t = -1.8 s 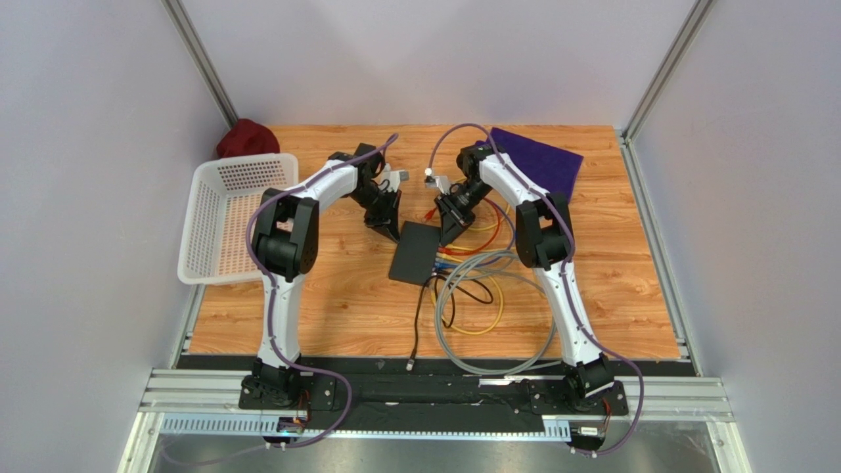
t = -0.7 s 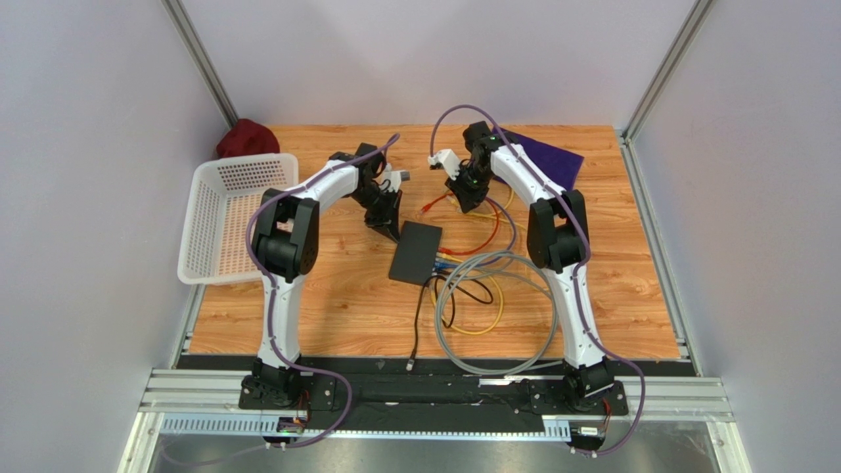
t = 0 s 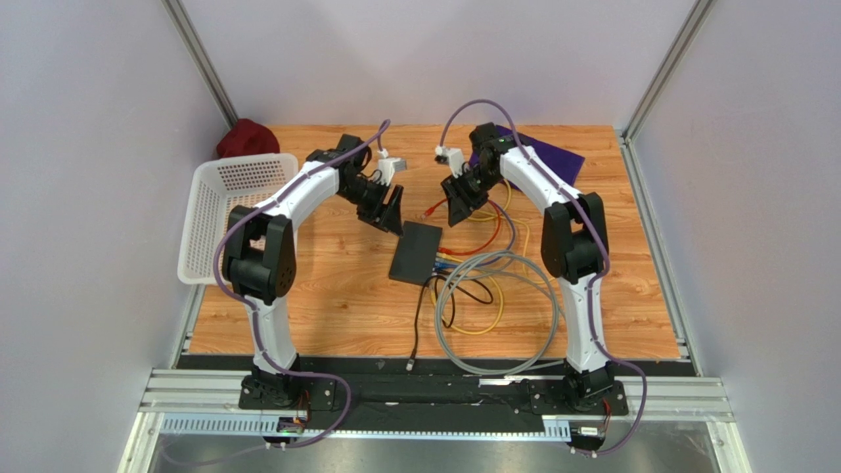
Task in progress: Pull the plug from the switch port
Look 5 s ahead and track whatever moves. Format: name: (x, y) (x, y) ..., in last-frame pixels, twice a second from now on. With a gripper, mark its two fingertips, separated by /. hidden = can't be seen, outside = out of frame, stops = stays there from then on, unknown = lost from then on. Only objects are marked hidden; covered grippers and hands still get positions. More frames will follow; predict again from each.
robot's left gripper: (389, 230)/(402, 234) (388, 278)/(388, 278) (394, 274)/(394, 274) (392, 234)/(399, 245) (389, 232)/(400, 235) (389, 240)/(399, 241) stops
robot's right gripper: (451, 225)/(458, 219) (440, 245)/(445, 243) (433, 240)/(438, 239) (441, 231)/(450, 229) (438, 235)/(445, 236) (433, 236)/(440, 238) stops

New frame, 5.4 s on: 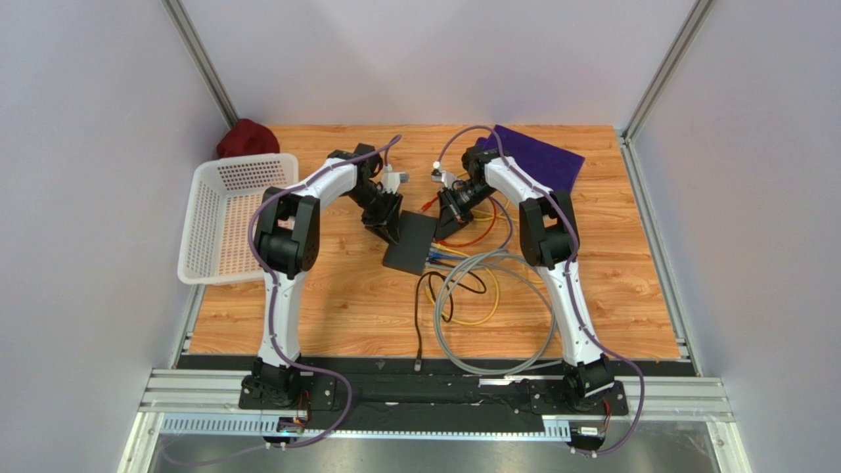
red ethernet cable: (469, 219) (472, 224) (476, 227) (479, 222) (478, 196) stops
robot's left gripper: (393, 242)/(398, 243) (394, 243)/(399, 244) (395, 244)/(401, 245) (393, 243)/(399, 243) (386, 237)/(390, 238) (377, 205)/(390, 208) (374, 224)/(387, 226) (369, 230)/(386, 232) (371, 242)/(387, 242) (377, 243)/(389, 242) (379, 243)/(390, 242)
robot's right gripper: (438, 241)/(438, 241) (439, 244)/(439, 244) (442, 248)/(442, 248) (458, 249)/(458, 249) (463, 209)/(463, 209) (452, 206)/(461, 204) (443, 236)/(445, 236) (423, 225)/(426, 224) (432, 226)/(442, 222) (426, 234)/(432, 231) (422, 239)/(427, 237)

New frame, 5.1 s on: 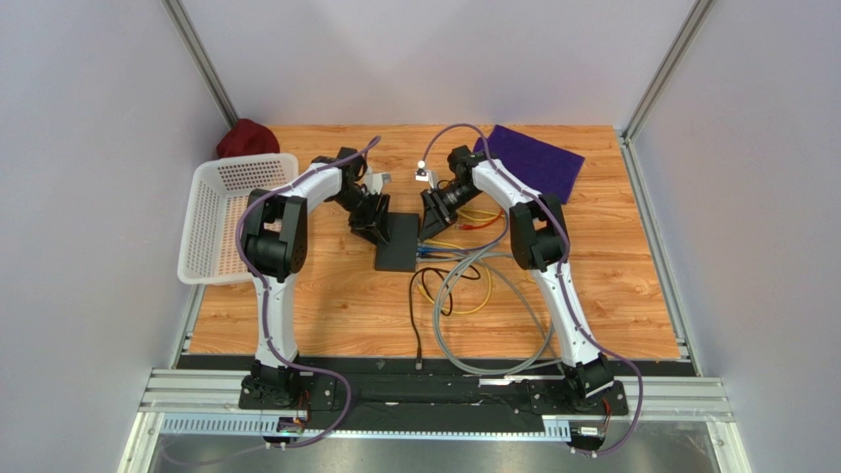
robot's right gripper: (420, 241)/(425, 239) (421, 241)/(425, 240) (419, 241)/(424, 240) (420, 241)/(424, 240) (422, 241)/(422, 241) (422, 241)/(422, 241) (423, 244)/(423, 244) (426, 247)/(426, 247) (430, 249)/(430, 249) (441, 220)/(441, 220) (454, 199)/(462, 194)

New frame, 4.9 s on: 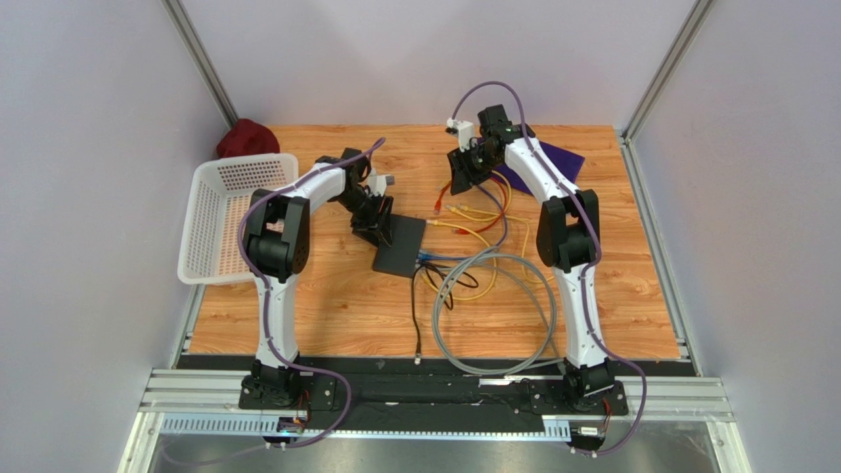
yellow ethernet cable: (463, 263) (463, 263) (463, 263) (463, 263) (463, 263) (466, 250) (477, 214) stops
robot's right gripper: (452, 193)/(461, 188) (484, 230)/(488, 227) (488, 251)/(500, 247) (490, 256)/(501, 251) (479, 235)/(488, 231) (494, 246)/(494, 245) (487, 194)/(490, 186) (451, 212)/(460, 200) (434, 245)/(442, 244) (421, 251)/(427, 250) (422, 253)/(425, 253)

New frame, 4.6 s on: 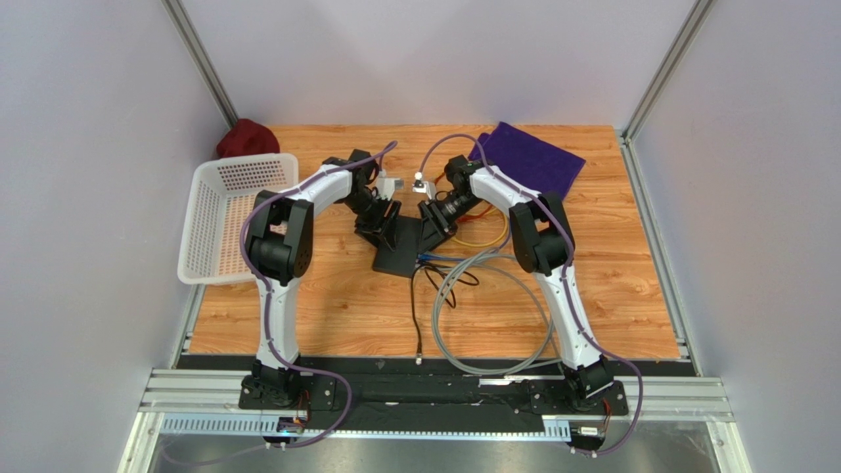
robot's right gripper: (420, 252)/(426, 251) (422, 253)/(425, 253) (422, 252)/(423, 253) (423, 253)/(424, 254) (424, 255)/(426, 255) (426, 256)/(427, 256) (427, 257)/(429, 257) (447, 240)/(448, 240) (455, 202)/(456, 201) (456, 139)/(465, 134) (453, 181)/(472, 171)

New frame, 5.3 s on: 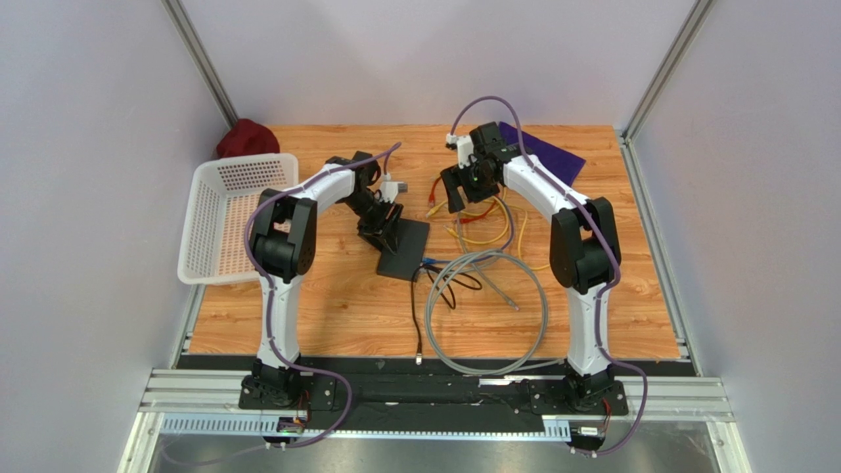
robot's right gripper: (450, 212)/(472, 202) (449, 225)/(449, 225) (431, 204)/(438, 203) (446, 234)/(458, 232) (437, 214)/(437, 214) (463, 180)/(463, 180) (466, 193)/(483, 197) (450, 192)/(466, 189) (428, 236)/(438, 234) (428, 250)/(434, 249) (423, 256)/(429, 254)

